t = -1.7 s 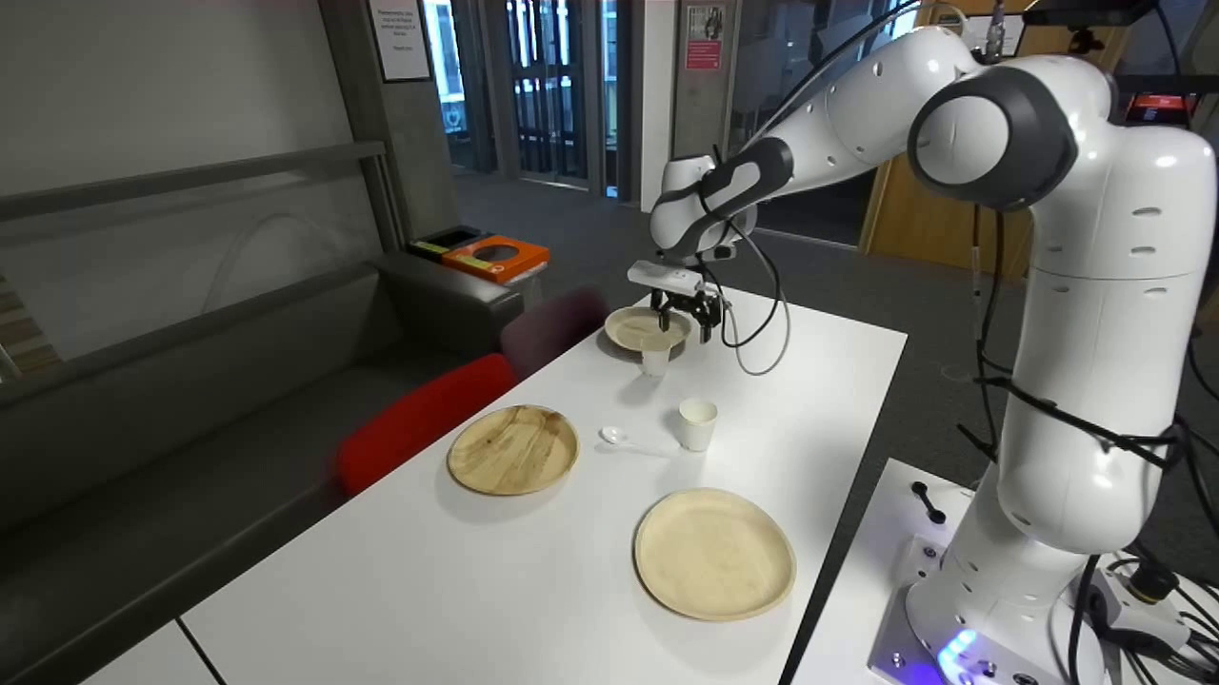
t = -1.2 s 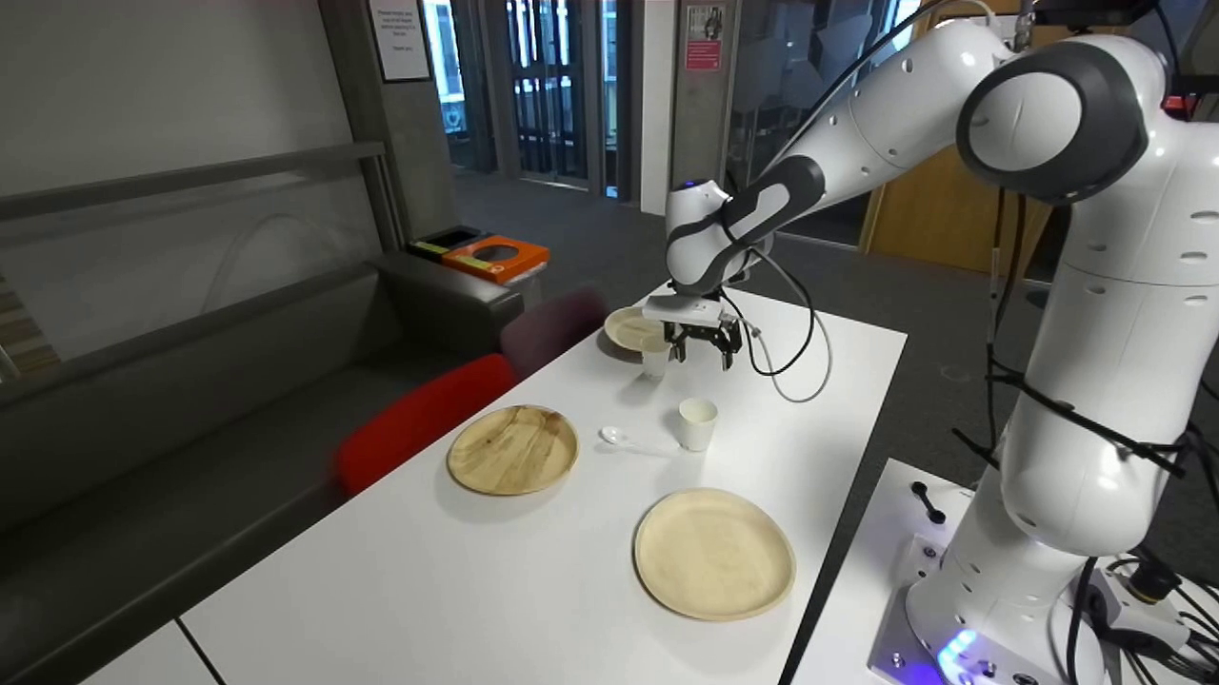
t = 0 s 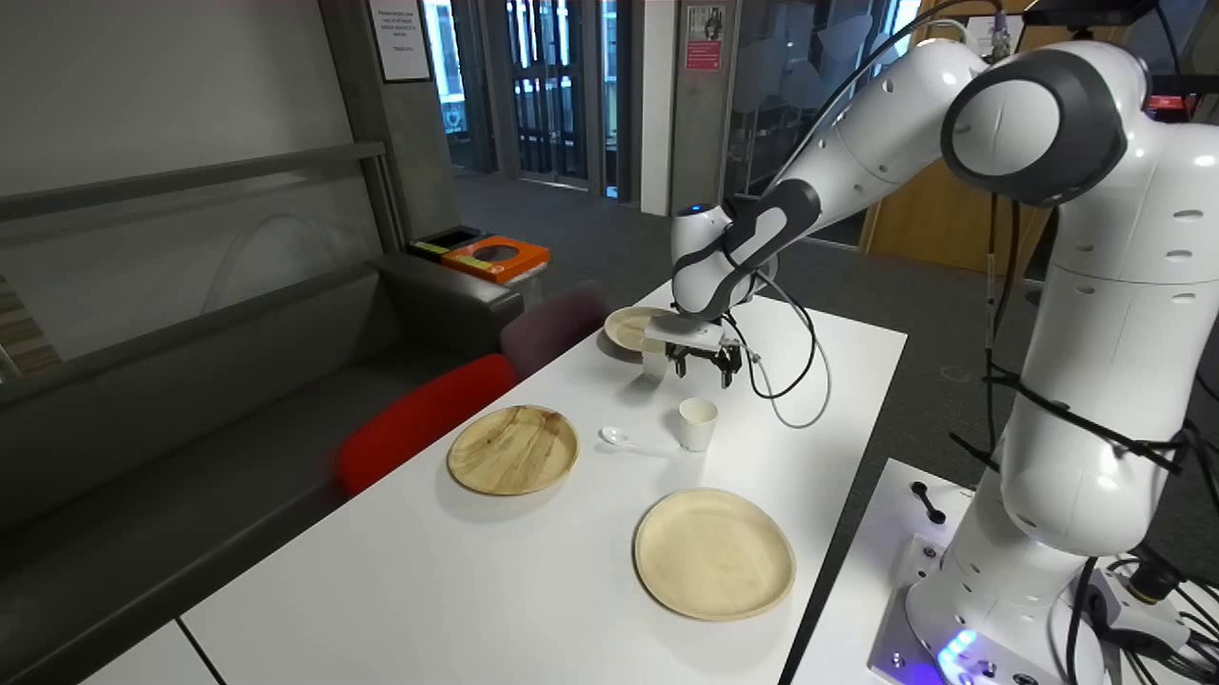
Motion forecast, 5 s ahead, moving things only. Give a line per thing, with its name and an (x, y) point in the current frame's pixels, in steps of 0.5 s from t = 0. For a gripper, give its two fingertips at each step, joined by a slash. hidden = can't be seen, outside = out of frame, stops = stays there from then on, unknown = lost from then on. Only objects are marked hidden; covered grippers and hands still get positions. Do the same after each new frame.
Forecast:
gripper: (724, 385)/(684, 375) (719, 403)/(682, 391) (714, 415)/(684, 404) (712, 415)/(681, 404) (705, 409)/(684, 401) (700, 400)/(686, 394) (696, 399)/(690, 396) (705, 401)/(683, 392) (704, 402)/(686, 395) (698, 404)/(691, 402) (695, 403)/(694, 403)

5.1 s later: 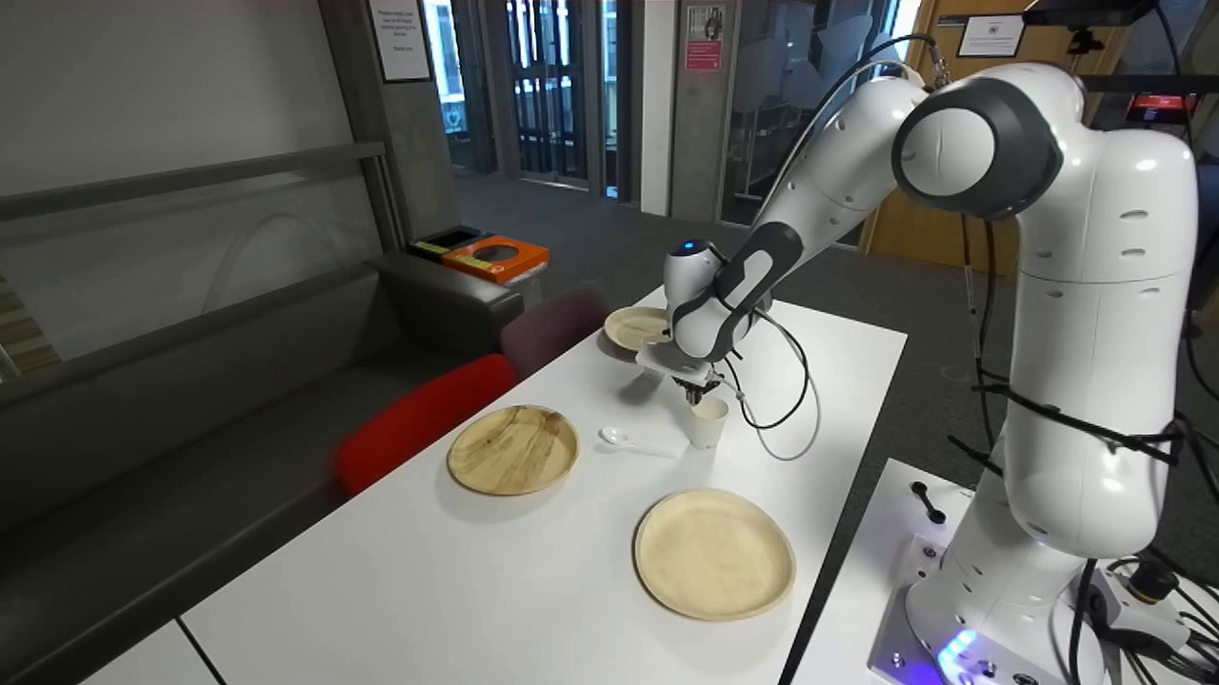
white paper cup: (707, 419) (705, 431) (704, 443) (712, 452) (744, 444) (749, 432) (725, 416) (702, 404) (686, 407) (671, 420) (715, 426)
white paper cup: (707, 424) (705, 437) (704, 449) (712, 458) (745, 450) (751, 438) (728, 421) (703, 409) (685, 412) (670, 425) (715, 432)
gripper: (693, 401)/(692, 401) (676, 375)/(676, 375) (667, 414)/(666, 413) (695, 429)/(694, 429) (735, 428)/(734, 428) (736, 418)/(735, 418) (706, 410)/(705, 409) (686, 393)/(685, 392) (675, 368)/(674, 367) (662, 394)/(662, 393) (664, 421)/(663, 421)

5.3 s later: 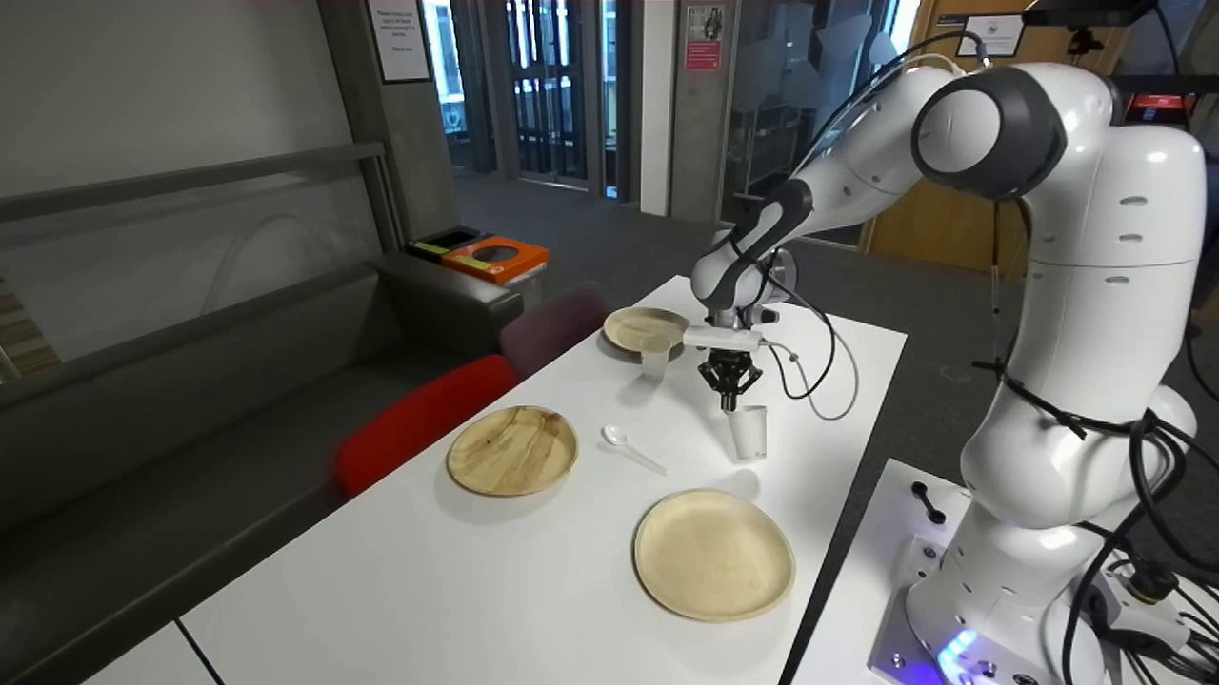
white paper cup: (747, 430) (768, 419) (739, 410) (709, 402) (690, 396) (677, 390) (678, 386) (681, 381) (678, 378) (666, 400) (647, 428)
white paper cup: (749, 436) (772, 425) (742, 414) (712, 406) (691, 402) (675, 398) stops
gripper: (727, 413)/(726, 412) (751, 405)/(750, 405) (721, 405)/(720, 405) (688, 383)/(687, 383) (668, 376)/(668, 376) (667, 362)/(667, 361) (671, 384)/(671, 383) (676, 362)/(675, 361) (669, 345)/(668, 344) (650, 381)/(649, 380) (634, 404)/(633, 403)

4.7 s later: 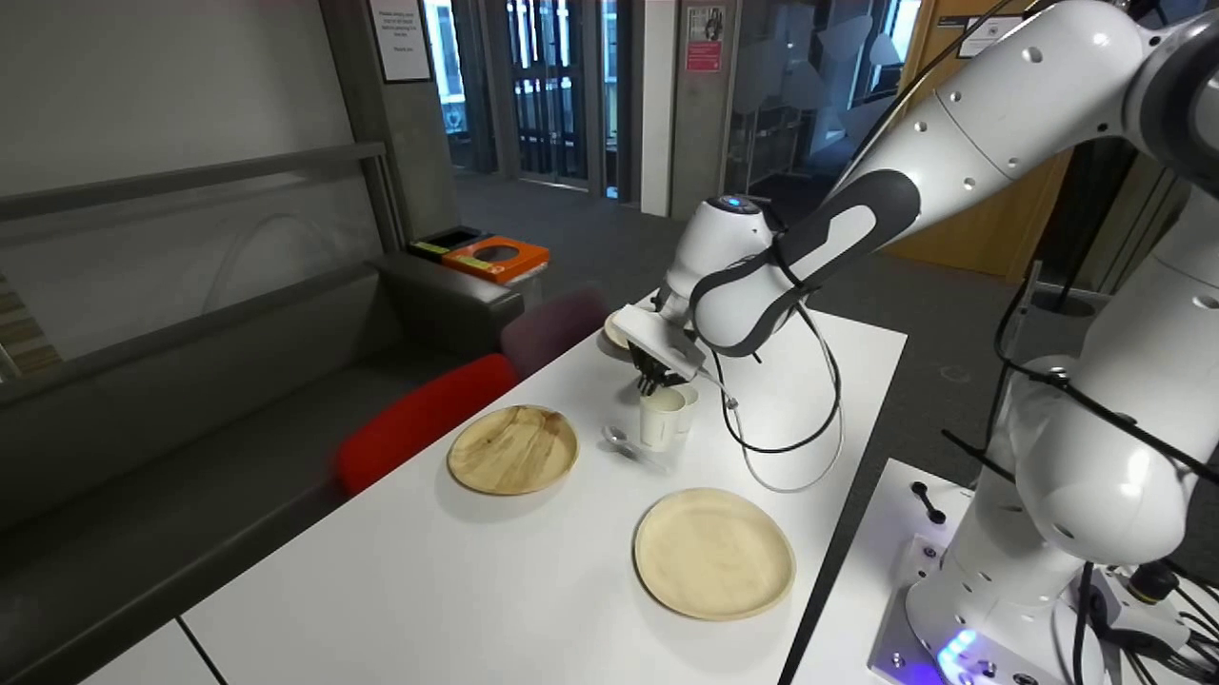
white paper cup: (659, 419) (636, 436) (609, 454) (571, 473) (545, 478) (530, 482) (521, 496) (513, 509) (495, 506) (501, 510) (505, 510)
gripper: (643, 392)/(642, 391) (622, 417)/(621, 416) (586, 431)/(585, 430) (546, 463)/(544, 463) (518, 469)/(517, 469) (504, 469)/(503, 469) (498, 494)/(497, 494) (487, 506)/(486, 506) (470, 502)/(469, 502) (477, 506)/(476, 506) (479, 512)/(478, 513)

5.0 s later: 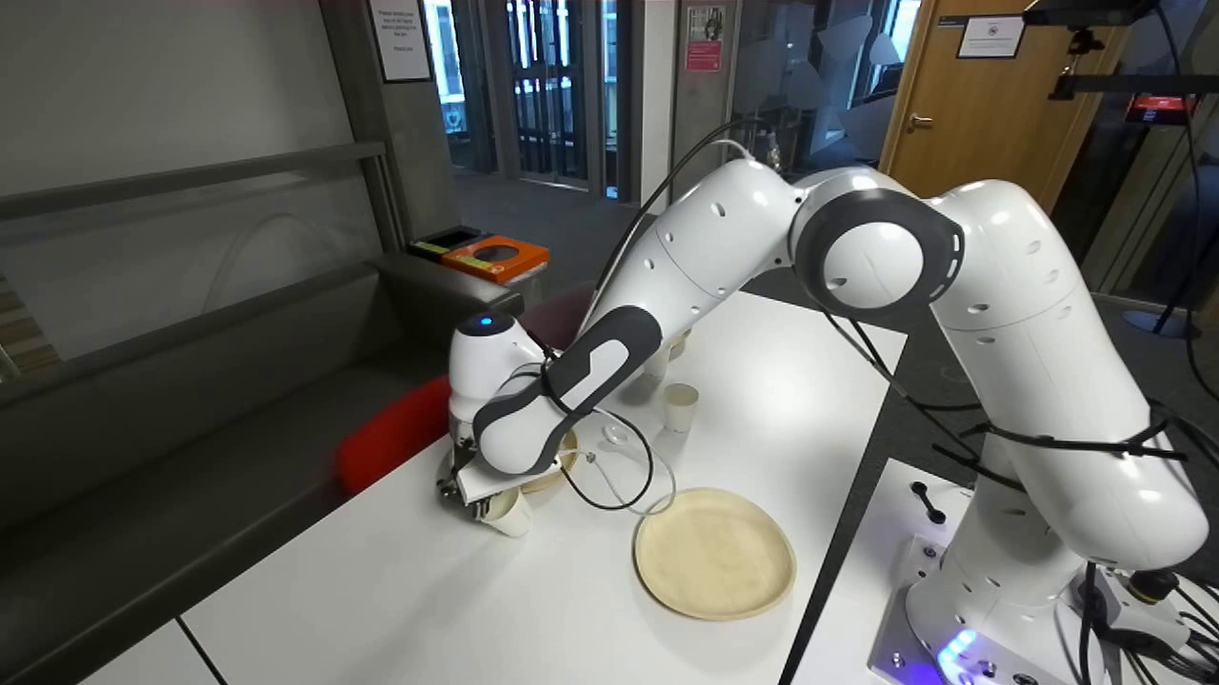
white paper cup: (505, 510) (499, 512) (473, 524) (448, 537) stops
gripper: (479, 512)/(478, 513) (476, 512)/(474, 513) (465, 508)/(463, 508) (479, 496)/(447, 507) (493, 484)/(440, 501) (512, 473)/(461, 489) (528, 478)/(478, 494) (573, 414)/(525, 421) (667, 363)/(624, 369) (717, 356)/(680, 374) (717, 360)/(682, 379)

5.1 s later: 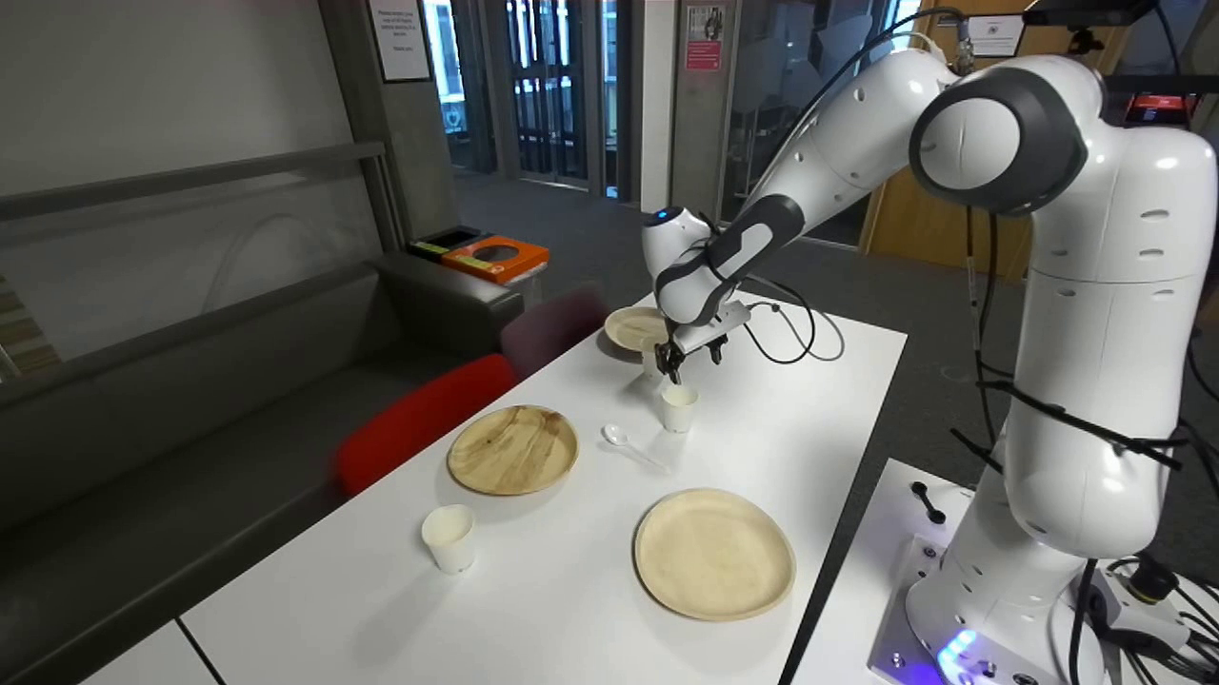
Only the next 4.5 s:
white paper cup: (678, 407) (678, 407) (678, 407) (679, 407) (685, 408) (694, 413) (706, 419) (717, 425) (720, 434) (710, 438)
gripper: (714, 362)/(678, 382) (692, 372)/(657, 391) (689, 386)/(656, 406) (682, 399)/(666, 409) (676, 405)/(675, 406) (680, 408)/(679, 409) (691, 414)/(691, 415) (708, 424)/(707, 425) (714, 431)/(713, 432) (703, 434)/(702, 435)

